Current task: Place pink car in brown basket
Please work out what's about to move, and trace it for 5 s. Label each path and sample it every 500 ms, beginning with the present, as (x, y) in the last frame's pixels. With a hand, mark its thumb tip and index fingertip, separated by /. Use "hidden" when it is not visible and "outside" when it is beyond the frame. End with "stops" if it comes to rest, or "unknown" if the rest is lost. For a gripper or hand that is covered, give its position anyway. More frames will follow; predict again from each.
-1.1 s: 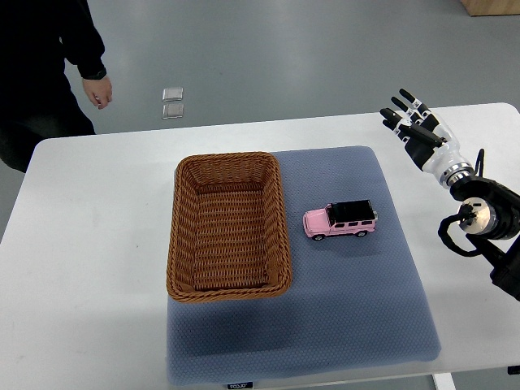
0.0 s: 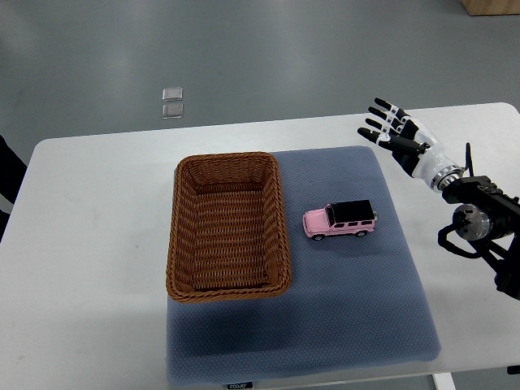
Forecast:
pink toy car: (340, 220) (340, 220) (340, 220) (340, 220) (340, 220) (339, 212) (337, 198) (309, 168) (255, 179) (238, 200) (230, 206)
black and white robot hand: (379, 144)/(358, 130) (354, 154)/(356, 132) (350, 207)/(334, 160) (358, 232)/(328, 183) (363, 236)/(334, 192) (363, 228)/(339, 188) (358, 212)/(344, 176) (333, 183)/(322, 146) (283, 189)/(264, 155) (275, 205)/(249, 165) (301, 179)/(286, 135)

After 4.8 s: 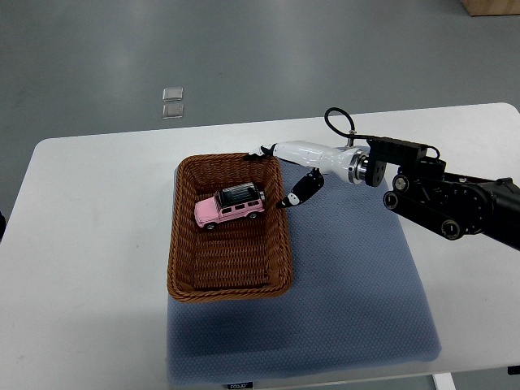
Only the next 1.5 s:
black and white robot hand: (277, 206)/(246, 158) (336, 141)/(345, 101) (382, 143)/(374, 120) (409, 144)/(392, 132)

